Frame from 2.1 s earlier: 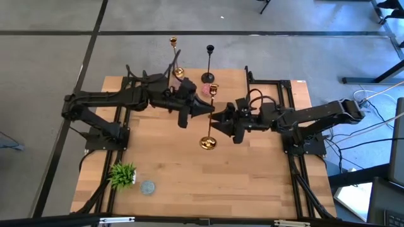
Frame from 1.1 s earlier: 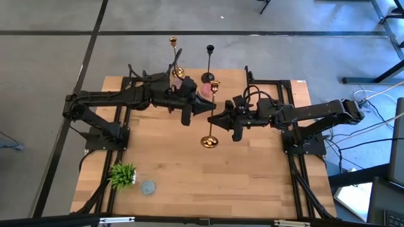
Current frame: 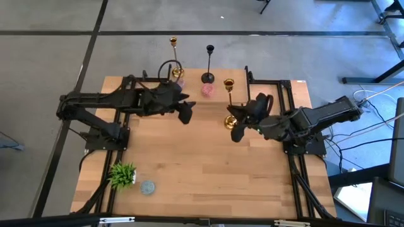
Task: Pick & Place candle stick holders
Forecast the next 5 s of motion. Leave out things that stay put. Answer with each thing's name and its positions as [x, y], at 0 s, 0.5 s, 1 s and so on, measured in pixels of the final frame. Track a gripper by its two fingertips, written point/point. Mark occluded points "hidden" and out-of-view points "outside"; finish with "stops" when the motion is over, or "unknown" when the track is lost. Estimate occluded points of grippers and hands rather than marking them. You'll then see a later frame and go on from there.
gold candlestick holder: [230, 105] [239, 94] [240, 73] [234, 56] [238, 55] [239, 55] [239, 57] [239, 58] [239, 60] stops
robot's left gripper: [190, 96]/[196, 103] [191, 87]/[199, 91] [190, 65]/[198, 68] [193, 73]/[201, 77] [191, 76]/[199, 81] stops
robot's right gripper: [228, 107]/[229, 107] [238, 99]/[239, 99] [238, 73]/[239, 72] [231, 58]/[231, 58] [236, 56]/[236, 56] [237, 58]/[237, 58] [238, 58]/[239, 58] [236, 60]/[237, 59] [237, 60]/[238, 60] [237, 61]/[238, 61] [235, 64]/[237, 63]

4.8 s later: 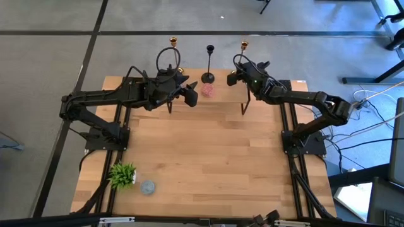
robot's left gripper: [190, 77]/[197, 82] [190, 77]/[197, 82] [190, 77]/[197, 82] [190, 77]/[198, 82] [191, 78]/[198, 83] [191, 78]/[198, 83] [191, 78]/[198, 83] [191, 78]/[198, 83] [191, 78]/[198, 83] [192, 78]/[199, 83] [196, 98]/[201, 106]
robot's right gripper: [236, 63]/[238, 62] [234, 65]/[237, 64] [235, 65]/[237, 64] [234, 66]/[237, 65] [235, 66]/[238, 65] [236, 66]/[239, 65] [236, 65]/[239, 64] [236, 65]/[239, 64] [232, 68]/[239, 65] [239, 70]/[247, 68] [239, 98]/[244, 93]

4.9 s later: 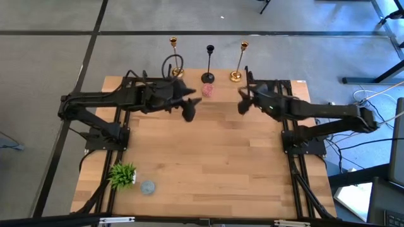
blue glass candle holder: [148, 187] [148, 187] [148, 187] [148, 187] hidden hidden hidden [150, 179] hidden hidden hidden
robot's left gripper: [197, 91]/[202, 98] [196, 128]/[196, 137] [194, 159]/[195, 167] [181, 178]/[185, 185] [147, 199]/[149, 206] [141, 197]/[141, 198] [140, 195]/[140, 195] [156, 188]/[156, 188] [153, 188]/[153, 188] [144, 187]/[144, 187] [144, 184]/[144, 184]
robot's right gripper: [239, 90]/[246, 86] [239, 129]/[240, 124] [244, 154]/[242, 149] [247, 163]/[245, 156] [240, 169]/[239, 162] stops

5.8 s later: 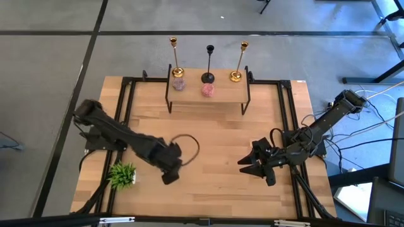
robot's left gripper: [170, 165]/[170, 165] [166, 155]/[166, 155] [153, 148]/[153, 149] [156, 147]/[155, 158] [159, 150]/[160, 162] [160, 151]/[165, 163] [161, 157]/[163, 170] [163, 153]/[166, 167] [163, 155]/[166, 168] [164, 155]/[167, 169] [163, 159]/[166, 172]
robot's right gripper: [240, 171]/[238, 164] [237, 164]/[236, 157] [230, 141]/[232, 136] [228, 136]/[230, 131] [228, 145]/[229, 140] [230, 153]/[230, 147] stops

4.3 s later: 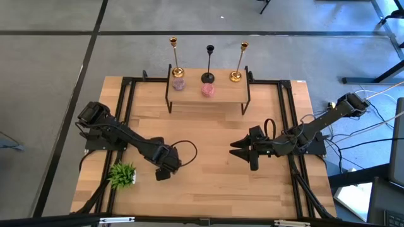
robot's left gripper: [161, 154]/[164, 168] [163, 157]/[166, 170] [164, 160]/[166, 172] [168, 160]/[170, 172] [191, 146]/[194, 159] [204, 140]/[207, 153] [208, 136]/[211, 149] [209, 136]/[212, 149] [213, 138]/[215, 152] [214, 135]/[216, 148] [215, 136]/[217, 149]
robot's right gripper: [229, 152]/[230, 145] [230, 152]/[230, 146] [230, 153]/[230, 146] [229, 152]/[230, 147] [228, 151]/[231, 149] [222, 146]/[226, 144] [215, 143]/[218, 142] [212, 138]/[215, 139] stops

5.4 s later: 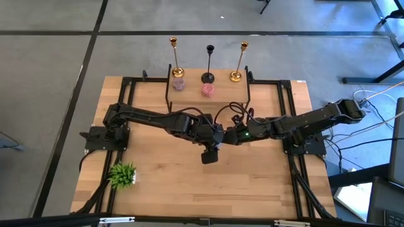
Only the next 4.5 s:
blue glass candle holder: [214, 142] [213, 141] [220, 132] [238, 120] [245, 114] [241, 110] [239, 107] [237, 105] stops
robot's left gripper: [217, 135]/[219, 149] [211, 135]/[214, 151] [190, 109]/[198, 124] [178, 106]/[188, 115] [211, 116]/[208, 113] [229, 114]/[227, 107] [231, 111]/[230, 104] stops
robot's right gripper: [213, 139]/[216, 140] [214, 141]/[216, 141] [216, 132]/[216, 132] [246, 117]/[246, 115] [250, 116]/[250, 116] [246, 107]/[246, 109] [241, 106]/[241, 109] [238, 104]/[238, 107] [234, 104]/[234, 108] [234, 104]/[234, 108]

